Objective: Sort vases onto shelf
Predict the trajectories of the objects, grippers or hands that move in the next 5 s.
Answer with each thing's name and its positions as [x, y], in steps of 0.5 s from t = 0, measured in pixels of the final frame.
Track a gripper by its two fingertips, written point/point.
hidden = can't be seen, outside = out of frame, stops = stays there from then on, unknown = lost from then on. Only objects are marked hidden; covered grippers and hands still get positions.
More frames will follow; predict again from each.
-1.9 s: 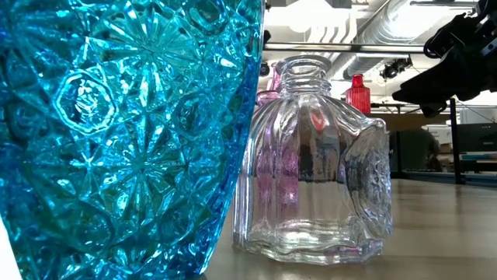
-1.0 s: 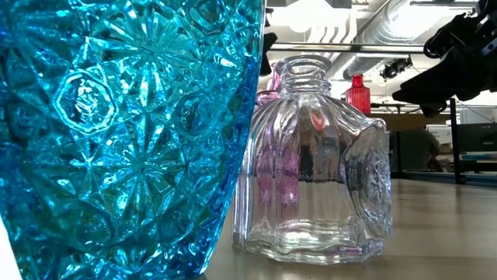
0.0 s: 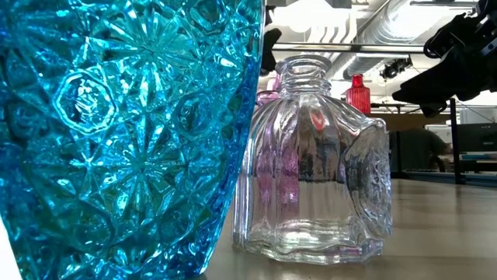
robot's left gripper: [274, 61]/[277, 61] [275, 67]/[279, 67] [263, 60]/[266, 60] [261, 41]/[264, 39] outside outside outside [158, 11]/[160, 7] [152, 32]/[155, 29] [158, 26]/[161, 23] [159, 30]/[162, 29]
robot's right gripper: [399, 90]/[393, 97] [399, 90]/[393, 97] [399, 90]/[393, 97] [399, 90]/[393, 97] [399, 90]/[393, 97] [410, 87]/[401, 95] [411, 88]/[402, 96] [405, 78]/[396, 84] [407, 6]/[396, 20] [403, 4]/[394, 19] outside

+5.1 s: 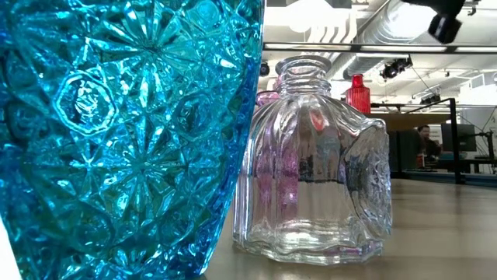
robot's right gripper: outside outside [488, 2]/outside outside outside outside outside outside outside outside outside

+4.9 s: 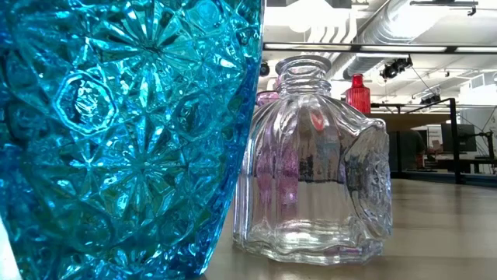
small teal glass vase: hidden hidden [489, 33] [453, 39] [424, 39] [415, 32] [406, 25] [395, 22] [384, 22] [387, 42] [390, 62]
robot's right gripper: outside outside outside [494, 11]/[494, 11] [425, 36]/[425, 36] [413, 24]/[413, 24] [430, 11]/[430, 11] outside [398, 4]/[398, 4] [400, 31]/[400, 31] [395, 44]/[395, 44]

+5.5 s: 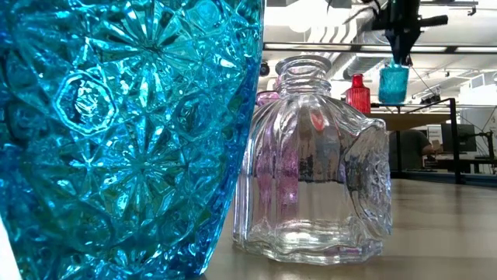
small teal glass vase: [394, 82] [393, 86] [392, 89] [391, 93] [388, 95] [387, 96] [388, 94] [392, 92] stops
robot's right gripper: [399, 63]/[399, 63] [399, 73]/[399, 73] [395, 76]/[395, 76] [395, 76]/[395, 76] [392, 81]/[392, 81] [393, 82]/[393, 82] [393, 74]/[393, 74] [400, 74]/[400, 74] stops

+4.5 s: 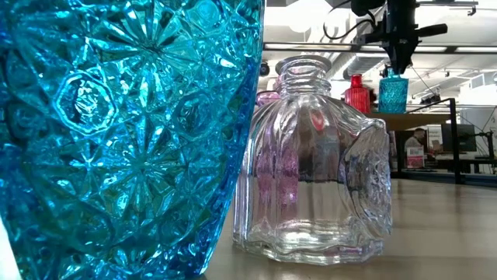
robot's right gripper: [399, 74]/[399, 74] [400, 76]/[400, 76] [400, 79]/[400, 79] [400, 79]/[401, 79] [400, 79]/[402, 79] [399, 78]/[402, 78] [399, 75]/[402, 75] [402, 70]/[405, 70] [404, 78]/[406, 78] [399, 83]/[402, 83] [397, 84]/[399, 83]

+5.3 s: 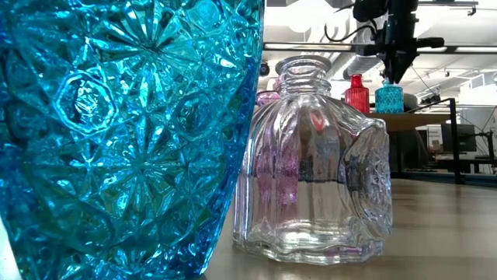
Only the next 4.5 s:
robot's right gripper: [393, 83]/[395, 83] [384, 84]/[387, 84] [380, 83]/[382, 83] [385, 83]/[387, 83] [383, 84]/[385, 83] [403, 85]/[406, 85] [401, 92]/[403, 92] [401, 92]/[403, 91] [399, 91]/[402, 91] [401, 82]/[403, 82]

